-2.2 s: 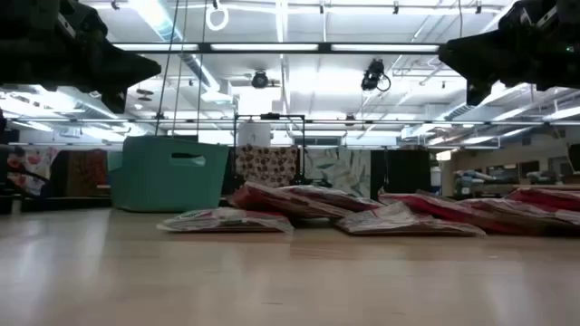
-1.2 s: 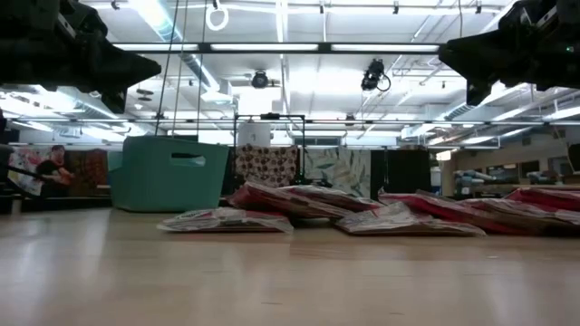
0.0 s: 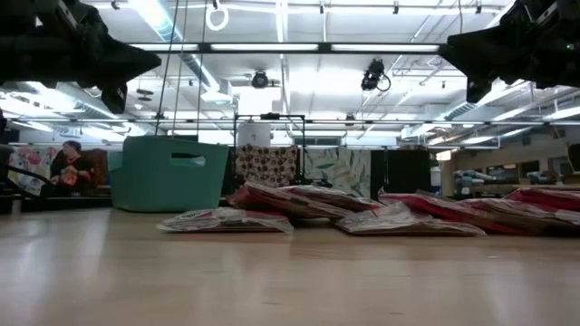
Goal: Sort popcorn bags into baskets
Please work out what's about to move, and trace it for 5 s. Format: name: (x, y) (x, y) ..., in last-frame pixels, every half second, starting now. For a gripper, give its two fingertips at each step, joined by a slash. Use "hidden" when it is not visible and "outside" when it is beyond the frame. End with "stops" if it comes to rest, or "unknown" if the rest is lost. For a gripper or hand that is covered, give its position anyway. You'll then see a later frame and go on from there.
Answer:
teal plastic basket: (169, 174) (169, 174) (169, 174) (169, 174) (172, 174) (181, 175) (189, 177) (199, 177) (204, 177) stops
red popcorn bag: (226, 221) (226, 221) (226, 221) (226, 221) (226, 221) (226, 221) (226, 221) (226, 221) (226, 221) (231, 221) (241, 220)
robot's left gripper: (160, 60)/(159, 58) (159, 48)/(158, 46) (173, 40)/(172, 37) (185, 70)/(183, 59) (135, 119)/(136, 113) (107, 160)/(113, 162) (167, 171)/(170, 177) (234, 148)/(234, 148) (231, 142)/(228, 145) (234, 166)/(227, 170) (251, 181)/(233, 207)
robot's right gripper: (445, 43)/(439, 52) (442, 43)/(437, 51) (437, 8)/(436, 17) (387, 14)/(386, 19) (358, 41)/(357, 46) (355, 50)/(353, 53) (354, 38)/(352, 43) (355, 44)/(353, 48) (356, 47)/(354, 51) stops

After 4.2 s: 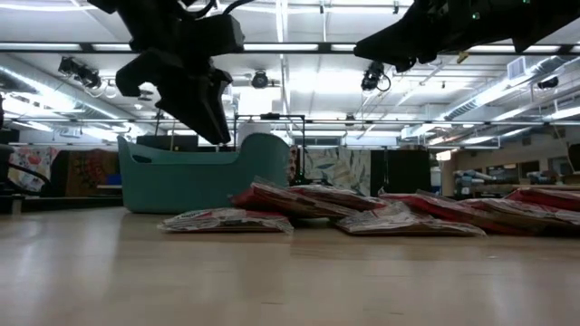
red popcorn bag: (294, 200) (297, 200) (301, 200) (304, 200) (305, 201) (314, 173) (284, 106) (248, 53) (199, 102) (188, 139) hidden
red popcorn bag: (226, 221) (235, 221) (245, 220) stops
red popcorn bag: (333, 198) (334, 198) (335, 198) (337, 197) (338, 197) (354, 185) (345, 197) (333, 211) stops
robot's left gripper: (229, 143)/(222, 146) (240, 177)/(226, 191) (255, 192)/(239, 216) (265, 184)/(255, 203) (267, 191)/(259, 207) (262, 188)/(262, 189) (240, 90)/(240, 89) (234, 20)/(234, 19) (193, 87)/(194, 87) (185, 139)/(185, 139) (182, 153)/(188, 159)
robot's right gripper: (356, 48)/(354, 52) (357, 50)/(354, 54) (357, 50)/(355, 54) (357, 51)/(355, 55) (357, 51)/(355, 55) (357, 51)/(355, 55) (358, 54)/(356, 58) (356, 50)/(354, 53) (349, 41)/(348, 43) stops

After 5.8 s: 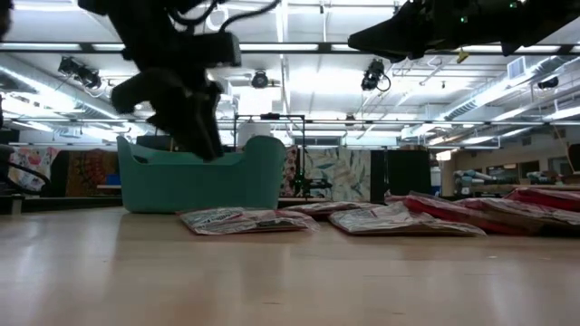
red popcorn bag: (248, 221) (250, 220) (253, 219) (247, 218) (222, 218) (217, 220) (217, 220) (217, 220) (217, 220) (218, 220) (206, 213)
robot's left gripper: (221, 158)/(214, 163) (211, 194)/(187, 210) (217, 212)/(189, 231) (195, 224)/(191, 227) (179, 187)/(179, 187) (179, 150)/(177, 150) (202, 157)/(187, 165) (204, 183)/(183, 197) (194, 202)/(167, 219) (182, 218)/(160, 233) (164, 226)/(163, 227)

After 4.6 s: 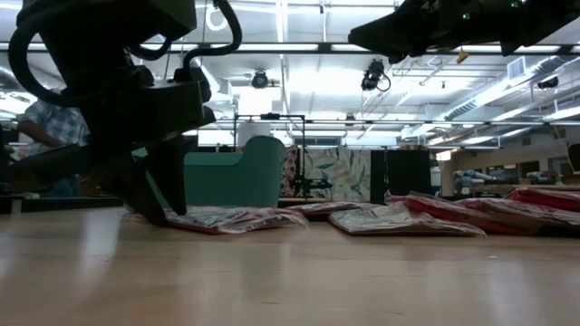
red popcorn bag: (218, 220) (203, 211) (204, 202) (204, 194) (203, 189) (201, 187) (199, 187) (198, 189) (198, 189) (190, 184) (180, 144)
robot's left gripper: (176, 222)/(159, 235) (164, 212)/(164, 212) (175, 170)/(174, 171) (181, 172)/(181, 172) (183, 173)/(183, 173) (190, 164)/(190, 164) (203, 154)/(199, 154) (214, 170)/(206, 178) (203, 186)/(198, 194) (195, 191)/(193, 193) (170, 123)/(169, 124)
robot's right gripper: (350, 34)/(348, 38) (350, 35)/(348, 39) (349, 43)/(346, 47) (318, 112)/(314, 113) (259, 153)/(256, 145) (240, 188)/(242, 175) (242, 188)/(243, 183) (241, 189)/(242, 185) (241, 190)/(242, 186) (248, 166)/(248, 159) (317, 127)/(317, 119)

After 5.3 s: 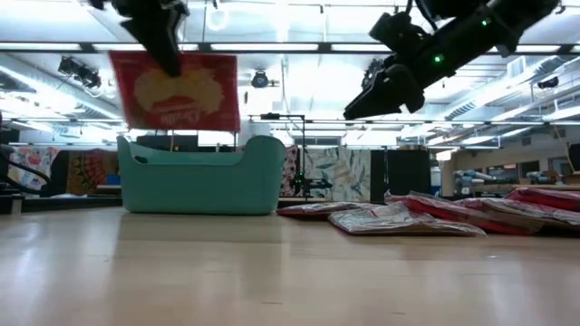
red popcorn bag: (177, 92) (189, 103) hidden hidden hidden hidden hidden hidden hidden hidden hidden
red popcorn bag: (333, 211) (333, 211) (333, 211) (333, 211) (333, 211) (333, 211) (332, 207) (327, 185) (322, 164) (309, 128) (284, 70)
robot's left gripper: (180, 77)/(179, 78) (197, 123)/(196, 125) (210, 129)/(207, 139) (276, 105)/(275, 112) (310, 154)/(311, 164) (330, 183)/(339, 203) (320, 200)/(326, 223) (314, 212)/(315, 219) (310, 146)/(310, 146) (290, 82)/(290, 81) (258, 26)/(258, 26)
robot's right gripper: (345, 116)/(347, 111) (356, 99)/(359, 95) (356, 101)/(359, 98) (356, 107)/(358, 106) (366, 129)/(368, 127) (365, 128)/(368, 126) stops

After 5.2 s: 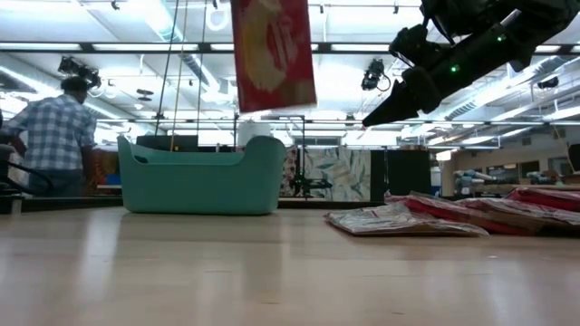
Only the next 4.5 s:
red popcorn bag: (274, 47) (222, 81) (176, 117) (180, 142) (187, 149) (179, 146) (194, 151) (209, 156) hidden hidden
robot's left gripper: outside (208, 33)/(208, 33) (173, 72)/(173, 72) (180, 101)/(181, 101) (195, 111)/(196, 111) (180, 107)/(181, 107) (185, 115)/(186, 115) (215, 122)/(216, 122) (226, 116)/(236, 113) (219, 110)/(220, 106)

